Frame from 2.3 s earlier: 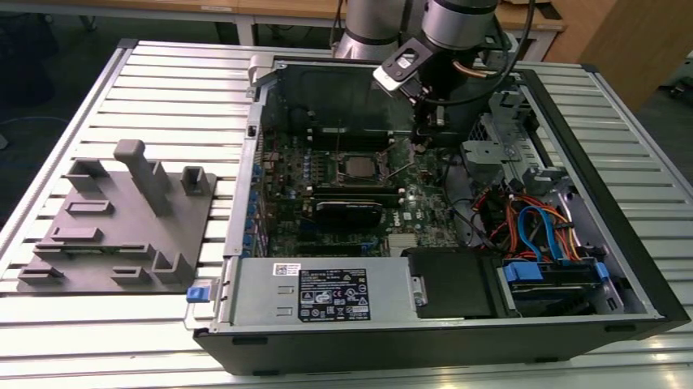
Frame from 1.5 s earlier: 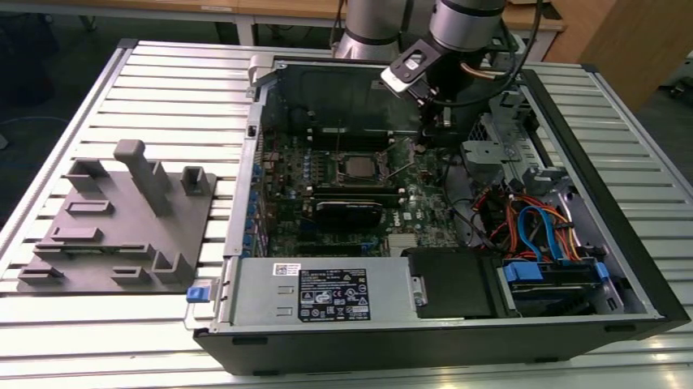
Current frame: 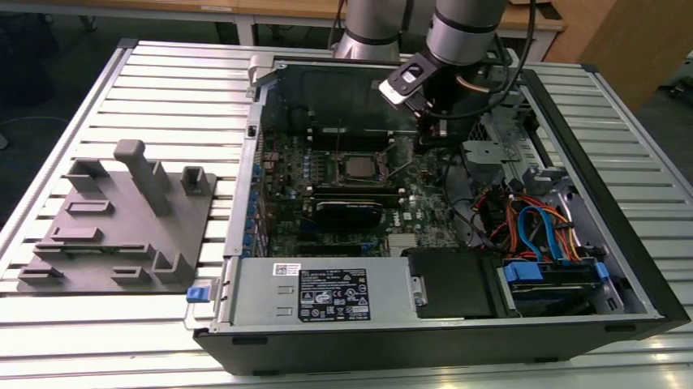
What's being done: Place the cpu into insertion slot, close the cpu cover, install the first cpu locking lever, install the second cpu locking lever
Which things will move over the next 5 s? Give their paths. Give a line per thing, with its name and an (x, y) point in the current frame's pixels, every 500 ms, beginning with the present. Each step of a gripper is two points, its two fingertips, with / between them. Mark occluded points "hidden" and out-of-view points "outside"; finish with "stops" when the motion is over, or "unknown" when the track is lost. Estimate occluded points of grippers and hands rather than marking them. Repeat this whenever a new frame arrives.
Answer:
gripper: (418, 156)/(418, 156) (416, 156)/(416, 156) (416, 156)/(416, 156) (413, 156)/(413, 156) (410, 156)/(410, 156) (408, 156)/(408, 156) (405, 156)/(405, 156) (403, 156)/(403, 156) stops

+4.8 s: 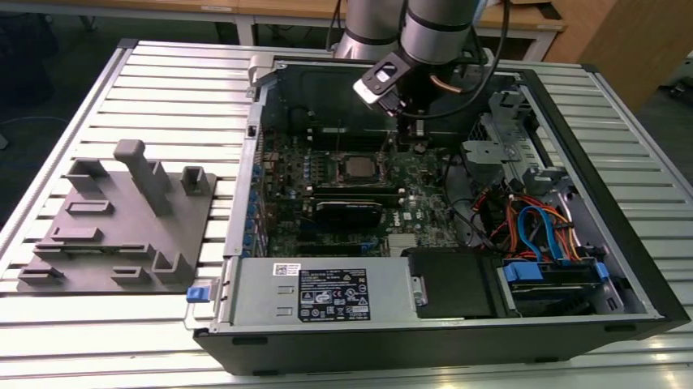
metal cpu locking lever: (390, 163) (389, 163) (388, 162) (387, 162) (386, 162) (385, 161) (384, 161) (383, 161) (381, 161) (378, 162) (374, 163)
gripper: (399, 156)/(399, 156) (398, 156)/(398, 156) (396, 156)/(396, 156) (395, 156)/(395, 156) (393, 156)/(393, 156) (391, 156)/(391, 156) (390, 156)/(390, 156) (390, 156)/(390, 156) (387, 156)/(387, 156) (378, 157)/(378, 157) (371, 158)/(371, 158)

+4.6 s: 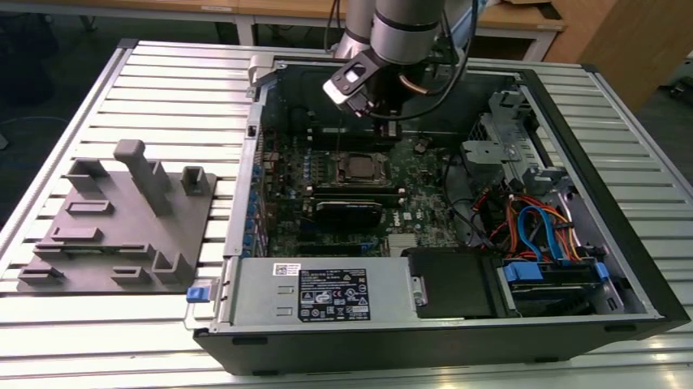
metal cpu locking lever: (377, 162) (373, 163) (371, 165) (369, 167) (367, 169) (365, 171) (364, 173) stops
gripper: (377, 157)/(377, 157) (370, 159)/(370, 158) (364, 161)/(364, 161) (358, 162)/(358, 162) (354, 164)/(354, 164) (351, 166)/(351, 166) stops

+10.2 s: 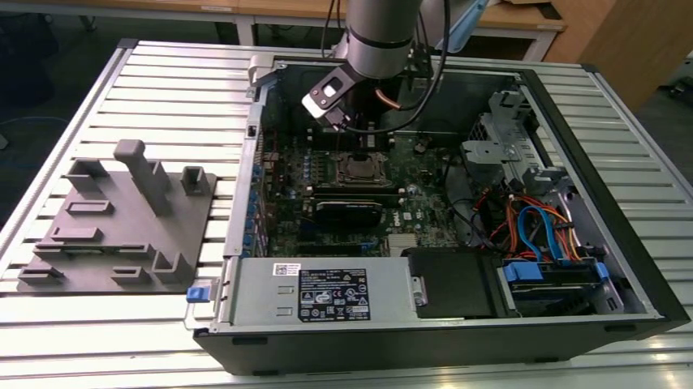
gripper: (359, 166)/(359, 166) (359, 165)/(359, 165) (359, 162)/(359, 162) (360, 159)/(360, 159) (361, 154)/(361, 154) (361, 150)/(361, 150) (362, 145)/(362, 145) stops

